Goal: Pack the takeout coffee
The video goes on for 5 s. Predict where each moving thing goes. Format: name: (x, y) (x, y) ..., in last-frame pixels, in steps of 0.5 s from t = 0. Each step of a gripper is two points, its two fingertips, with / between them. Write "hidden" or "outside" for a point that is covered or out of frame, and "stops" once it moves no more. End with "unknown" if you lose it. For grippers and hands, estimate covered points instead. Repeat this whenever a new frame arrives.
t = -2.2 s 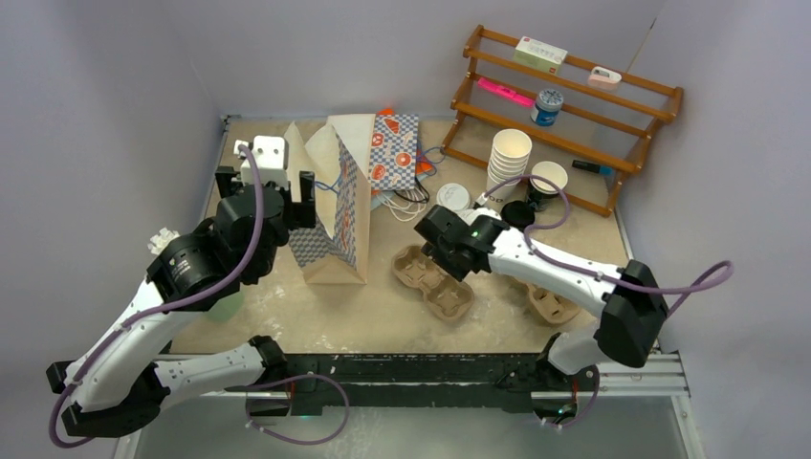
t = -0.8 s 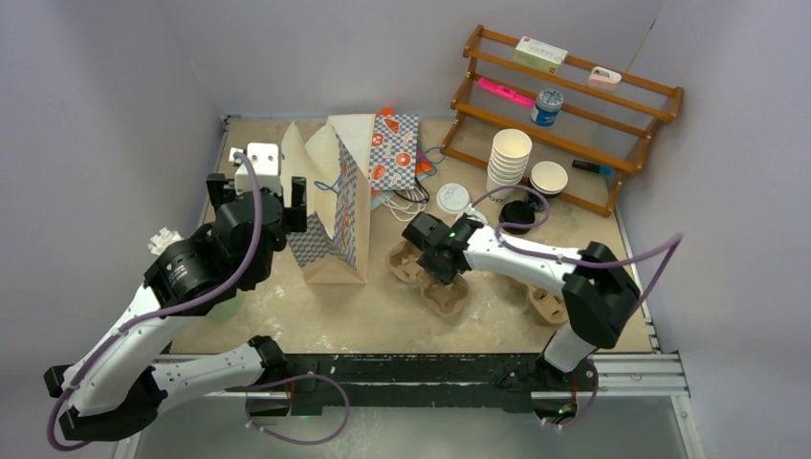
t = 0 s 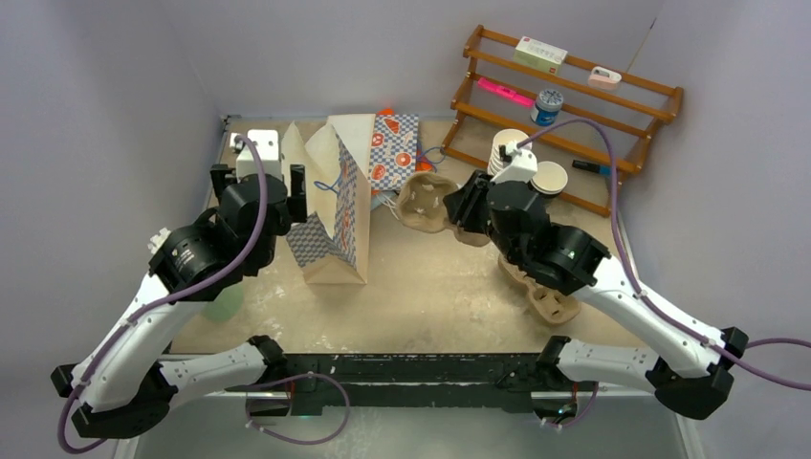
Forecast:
brown pulp cup carrier: (442, 209) (430, 173) (408, 161) (391, 156) (381, 208) (390, 226) (405, 224) (414, 230) (409, 247) (407, 253) (406, 255)
checkered paper bag with blue handles: (331, 205) (331, 205) (334, 206) (352, 228) (383, 257) (392, 248) (395, 246) (396, 245) (395, 242) stops
robot's left gripper: (246, 187)/(293, 187) (251, 194)/(285, 192) (296, 194)/(298, 194) (318, 204)/(320, 205) (348, 221)/(349, 222) (363, 221)/(364, 222) (364, 219)/(365, 220) (354, 214)/(356, 215) (353, 203)/(356, 205) (351, 199)/(354, 200) (352, 197)/(354, 198)
robot's right gripper: (447, 197)/(460, 199) (431, 160)/(445, 159) (419, 139)/(432, 135) (389, 141)/(401, 134) (376, 190)/(380, 181) (381, 219)/(385, 213) (397, 212)/(407, 208) (402, 216)/(413, 210) (407, 236)/(418, 228) (404, 242)/(414, 234) (403, 253)/(412, 246)

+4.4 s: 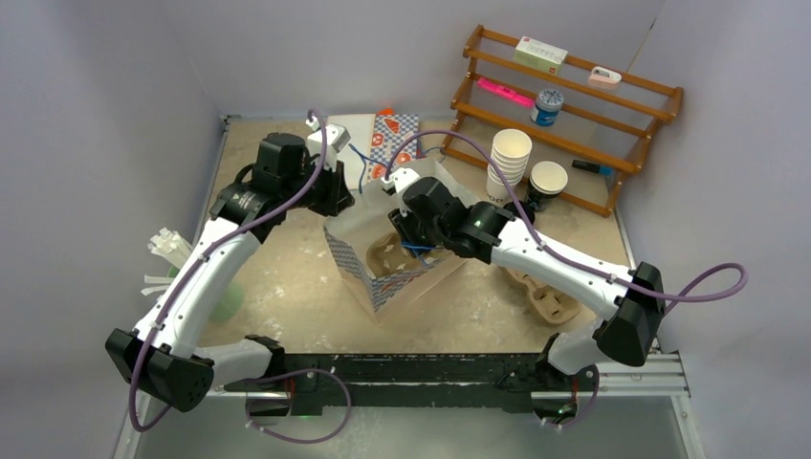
checkered paper bag with blue handles: (395, 238) (396, 238) (398, 237) (399, 238) (401, 239) (403, 240) (401, 239) (399, 238) (397, 237) (394, 243) (379, 243)
robot's left gripper: (352, 199)/(354, 200) (352, 198)/(354, 199) (351, 196)/(353, 197) (359, 201)/(360, 202) (352, 198)/(354, 199) (352, 198)/(354, 199) (353, 199)/(355, 200) (353, 202)/(354, 203) (352, 200)/(354, 202) (351, 201)/(353, 202) (335, 203)/(337, 204)
robot's right gripper: (404, 242)/(414, 234) (402, 253)/(412, 245) (405, 264)/(415, 256) (398, 253)/(408, 245) (407, 268)/(416, 261) (410, 273)/(418, 266) (410, 275)/(419, 268) (411, 277)/(419, 270) (396, 269)/(424, 247) (391, 225)/(427, 204) (417, 187)/(457, 176)

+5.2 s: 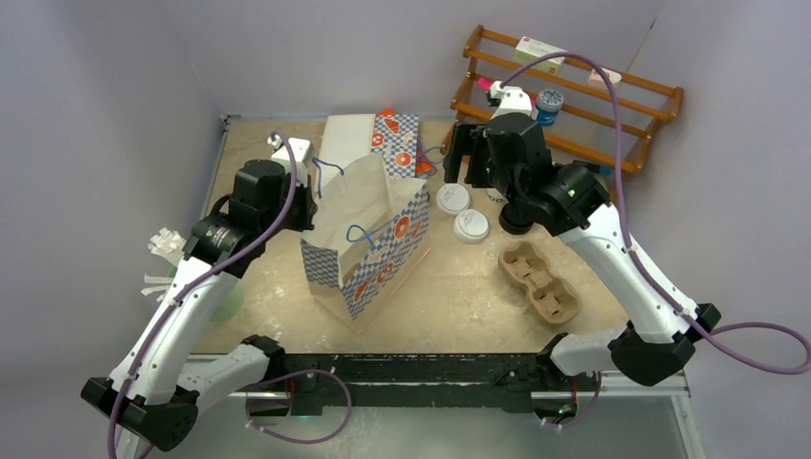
checkered paper bag with blue handles: (364, 240) (325, 223) (307, 218) stops
brown pulp cup carrier: (540, 283) (540, 283) (542, 282) (553, 280) (564, 277) (573, 275) stops
robot's left gripper: (313, 206)/(316, 206) (270, 187)/(273, 187) (244, 165)/(277, 162) (304, 132)/(341, 140) (371, 153)/(402, 166) (379, 158)/(408, 172) (386, 166)/(414, 179) (416, 151)/(439, 159) (453, 143)/(466, 147) (469, 152)/(477, 155) (476, 154)/(486, 157)
robot's right gripper: (445, 161)/(483, 161) (490, 149)/(511, 160) (524, 152)/(540, 164) (542, 249)/(553, 260) (537, 272)/(550, 287) (584, 263)/(590, 283) (595, 182)/(607, 208) (537, 145)/(550, 161) (533, 144)/(541, 153) (528, 148)/(533, 153) (528, 150)/(529, 151)

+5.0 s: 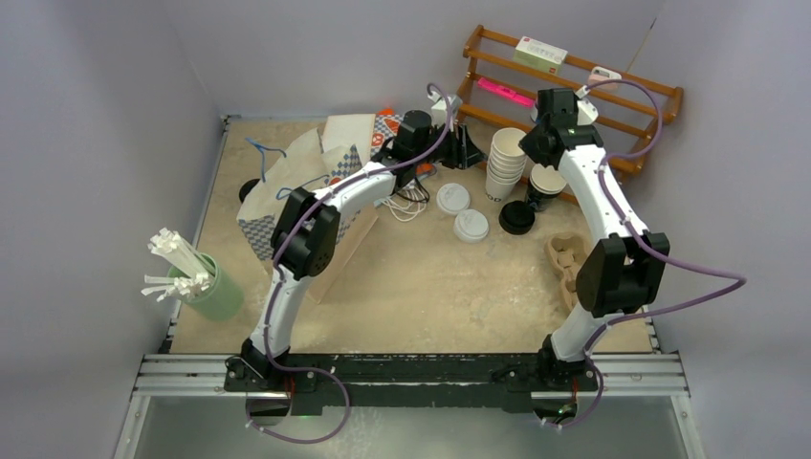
white paper cup: (508, 150) (507, 150) (511, 143) (527, 105) (498, 202) (442, 239) (435, 246) (431, 251) stops
robot's left gripper: (477, 155)/(487, 157) (483, 155)/(494, 157) (485, 154)/(496, 156) (480, 163)/(491, 164) (460, 139)/(474, 146) (431, 170)/(448, 179) (413, 180)/(430, 190) (400, 191)/(418, 201) (397, 199)/(414, 210) stops
robot's right gripper: (528, 150)/(529, 151) (526, 150)/(526, 151) (529, 145)/(529, 145) (549, 109)/(549, 109) (519, 199)/(519, 199) (461, 234)/(461, 234) (444, 233)/(477, 240) (490, 210)/(523, 223) (495, 207)/(527, 218) (504, 205)/(534, 217) (506, 201)/(534, 213)

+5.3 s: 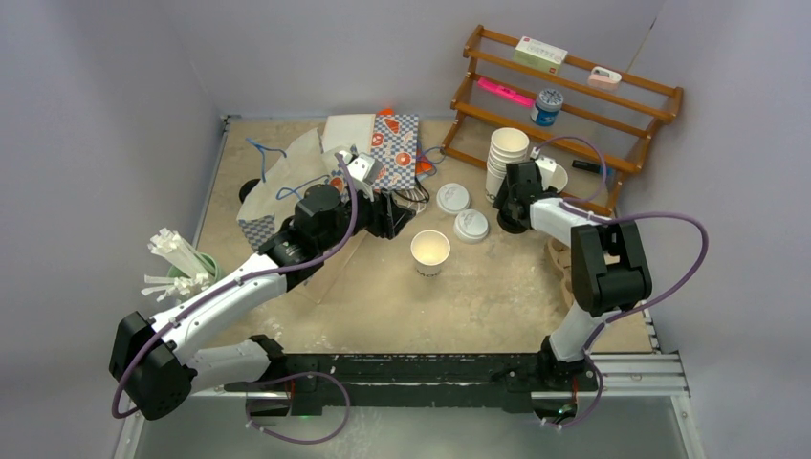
black plastic cup lid: (514, 214) (502, 217) (484, 220) (465, 227) (444, 241) (431, 249) stops
robot's left gripper: (397, 201)/(414, 211) (398, 201)/(414, 211) (400, 205)/(416, 215) (401, 218)/(417, 229) (391, 229)/(408, 237) (383, 231)/(399, 236) (385, 231)/(399, 236) (386, 235)/(400, 240) stops
robot's right gripper: (506, 203)/(532, 213) (509, 202)/(533, 212) (492, 198)/(518, 206) (451, 223)/(478, 220) (424, 245)/(449, 235) (418, 245)/(442, 233) stops

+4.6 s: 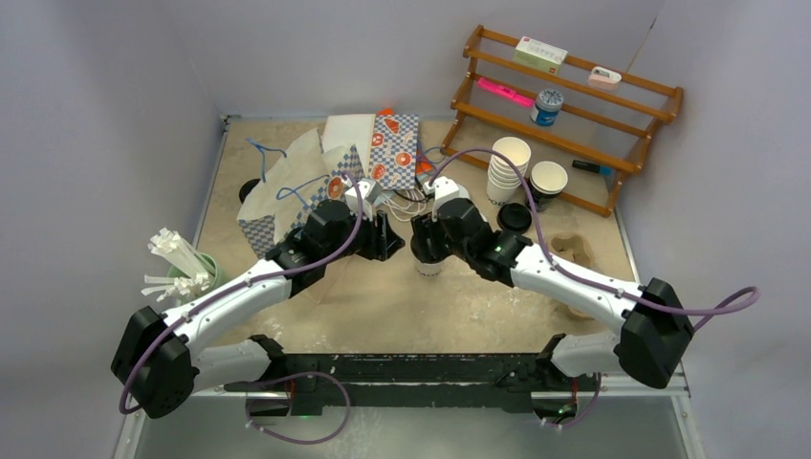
robot's left gripper: (390, 236)/(403, 241) (391, 237)/(404, 242) (392, 238)/(405, 243) (395, 239)/(406, 243) (400, 241)/(408, 244) (403, 243)/(410, 245) stops
robot's right gripper: (416, 243)/(440, 232) (416, 246)/(441, 234) (414, 246)/(443, 233) (416, 244)/(447, 230) (424, 241)/(442, 234) (441, 229)/(447, 227) (440, 231)/(444, 230) stops

